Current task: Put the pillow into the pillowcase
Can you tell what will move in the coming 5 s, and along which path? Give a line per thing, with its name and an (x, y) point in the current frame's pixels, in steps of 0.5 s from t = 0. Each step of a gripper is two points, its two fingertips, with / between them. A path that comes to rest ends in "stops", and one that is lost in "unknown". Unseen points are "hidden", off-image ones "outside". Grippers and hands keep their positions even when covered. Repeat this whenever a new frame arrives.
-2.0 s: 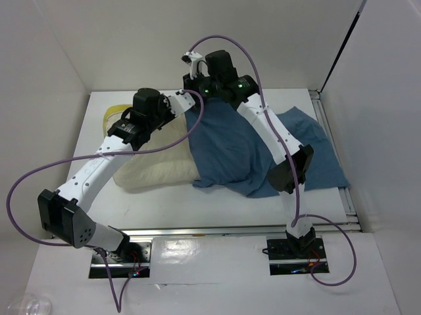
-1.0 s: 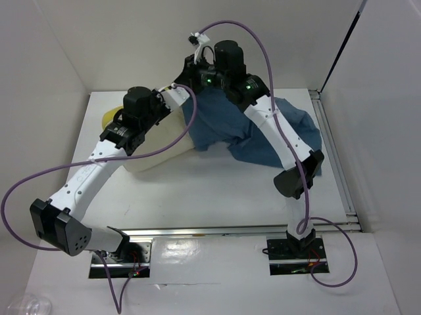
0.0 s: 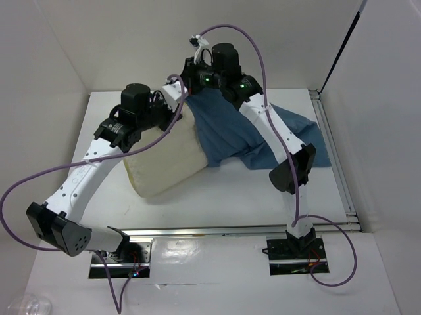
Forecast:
cream pillow with yellow edge: (188, 142) (195, 147) (192, 148) (187, 147) (187, 147) (187, 145) (189, 139) (193, 122) (192, 113) (188, 110) (186, 108)
blue pillowcase: (251, 132) (253, 129) (248, 127) (243, 126) (243, 126) (244, 125) (244, 122) (253, 115) (257, 109) (255, 107) (254, 106)
robot's left gripper: (182, 115)/(182, 115) (188, 120)/(188, 120) (163, 119)/(163, 120) (129, 107)/(147, 113) (172, 159)/(179, 180) (171, 178)/(175, 200) (183, 178)/(183, 178) (176, 125)/(176, 125) (179, 114)/(179, 114) (169, 104)/(169, 104) (168, 101)/(168, 101)
robot's right gripper: (170, 87)/(170, 87) (168, 92)/(168, 92) (199, 76)/(213, 73) (206, 90)/(213, 85) (213, 114)/(215, 112) (215, 122)/(218, 120) (217, 127)/(220, 125) (223, 136)/(227, 132) (216, 122)/(222, 119) (227, 112)/(232, 110) (224, 120)/(230, 118)

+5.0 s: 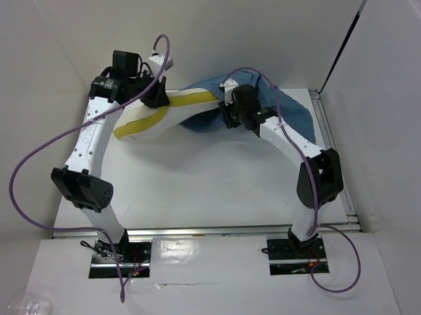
cream pillow with yellow edge: (186, 108) (186, 108) (187, 107) (191, 110) (197, 123) (195, 130) (191, 143) stops
blue pillowcase: (254, 106) (254, 106) (255, 106) (255, 108) (253, 117) (248, 124) (245, 130) stops
robot's left gripper: (168, 101)/(168, 101) (167, 102)/(167, 102) (169, 99)/(169, 99) (171, 96)/(171, 96) (177, 138)/(177, 138) (180, 155)/(180, 155) (167, 159)/(180, 171) (148, 152)/(166, 162) (135, 151)/(154, 157) (135, 150)/(155, 157) (139, 152)/(158, 156)
robot's right gripper: (224, 120)/(230, 118) (216, 115)/(216, 115) (184, 114)/(184, 114) (174, 117)/(174, 117) (179, 135)/(180, 135) (190, 107)/(194, 104) (188, 121)/(193, 118) (184, 127)/(189, 125) (180, 133)/(185, 130) (183, 130)/(183, 130) (163, 133)/(163, 133)

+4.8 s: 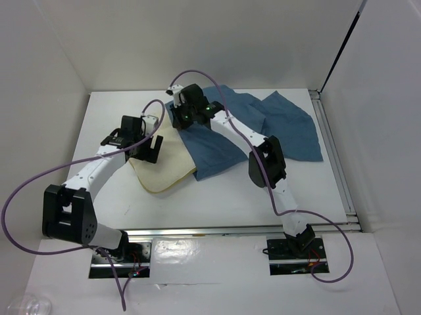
cream pillow with yellow edge: (191, 143) (189, 143) (189, 149) (187, 150) (187, 151) (189, 152) (195, 155) (199, 157) (200, 159) (199, 158) (198, 156)
blue pillowcase: (244, 130) (244, 132) (245, 138) (243, 140) (241, 142) (243, 143) (249, 144) (252, 144) (251, 144) (247, 144) (244, 141)
robot's left gripper: (137, 152)/(156, 158) (143, 148)/(158, 151) (129, 115)/(151, 118) (116, 135)/(136, 134) (131, 137)/(133, 137) (133, 135)/(133, 135) (143, 134)/(143, 134) (149, 133)/(149, 133) (153, 136)/(153, 136) (160, 127)/(160, 127) (166, 121)/(169, 123)
robot's right gripper: (173, 127)/(173, 127) (162, 135)/(162, 135) (172, 145)/(172, 145) (181, 147)/(181, 147) (172, 130)/(180, 124) (174, 117)/(183, 112) (172, 118)/(182, 113) (173, 122)/(178, 120) (173, 126)/(173, 126) (165, 121)/(165, 121) (162, 102)/(162, 102)

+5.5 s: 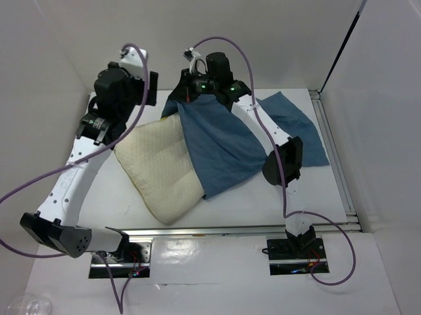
cream pillow with yellow edge: (192, 155) (193, 152) (195, 154) (198, 158) (197, 158) (197, 159) (198, 158) (200, 150) (202, 146) (207, 150) (199, 144)
blue pillowcase: (241, 138) (242, 135) (244, 135) (245, 136) (245, 137) (245, 138) (246, 138) (249, 134) (248, 129) (253, 132) (249, 132)
robot's left gripper: (130, 79)/(154, 85) (124, 127)/(139, 127) (154, 124)/(163, 126) (168, 124)/(177, 127) (144, 112)/(160, 121) (146, 130)/(161, 140) (156, 141)/(156, 141) (170, 121)/(170, 121) (172, 121)/(172, 121) (160, 135)/(160, 135) (137, 123)/(154, 125)
robot's right gripper: (168, 98)/(168, 98) (175, 88)/(175, 88) (176, 89)/(176, 89) (171, 93)/(171, 93) (175, 102)/(175, 102) (176, 102)/(176, 102) (178, 102)/(178, 102) (161, 106)/(161, 106) (159, 105)/(159, 105) (162, 113)/(169, 108) (195, 128)/(203, 122)

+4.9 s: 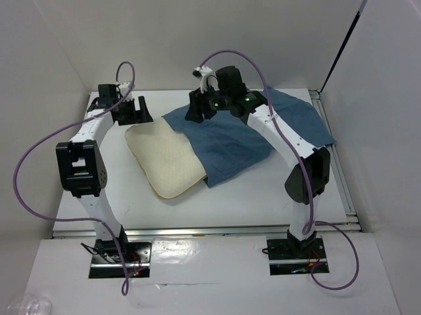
cream pillow with yellow edge: (199, 144) (199, 144) (199, 144) (199, 144) (199, 144) (200, 141) (200, 137) (203, 120) (205, 110) (205, 109) (204, 107)
blue pillowcase: (249, 132) (249, 132) (249, 132) (249, 132) (249, 132) (249, 129) (250, 127) (255, 116) (256, 108) (254, 104) (246, 99)
robot's left gripper: (136, 122)/(153, 120) (157, 150)/(170, 166) (170, 166)/(180, 185) (168, 169)/(176, 190) (184, 172)/(189, 195) (177, 174)/(184, 194) (182, 178)/(182, 178) (185, 130)/(185, 130) (186, 115)/(186, 115) stops
robot's right gripper: (186, 117)/(194, 112) (202, 132)/(210, 127) (201, 133)/(208, 127) (202, 137)/(209, 130) (202, 138)/(210, 131) (203, 140)/(210, 133) (203, 140)/(211, 133) (209, 133)/(217, 127) (210, 119)/(221, 113) (208, 112)/(208, 112) (179, 107)/(179, 107)

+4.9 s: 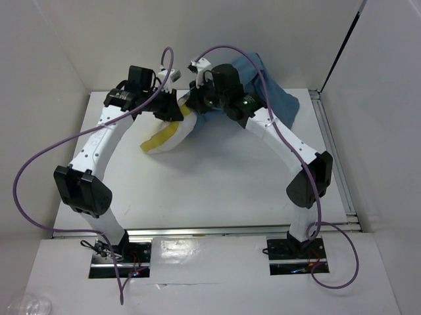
cream pillow with yellow edge: (203, 106) (206, 111) (217, 130) (221, 140) (221, 152) (215, 150) (212, 151) (212, 155) (215, 162) (215, 168) (203, 164)
blue pillowcase: (246, 96) (243, 111) (258, 139) (262, 153) (255, 160) (247, 158) (246, 159) (247, 161) (252, 164) (254, 166) (241, 165)
robot's left gripper: (183, 118)/(183, 118) (175, 102)/(175, 102) (190, 129)/(190, 129) (193, 138)/(193, 138) (184, 156)/(184, 156) (154, 156)/(170, 157) (140, 108)/(159, 111) (150, 101)/(164, 102) (164, 130)/(172, 131) (168, 146)/(168, 146) (152, 122)/(152, 123)
robot's right gripper: (185, 104)/(185, 104) (171, 117)/(171, 117) (170, 125)/(170, 125) (168, 137)/(173, 131) (164, 133)/(169, 124) (177, 118)/(184, 112) (192, 135)/(192, 135) (197, 150)/(197, 150) (199, 152)/(199, 152) (195, 151)/(200, 148) (181, 108)/(189, 106)

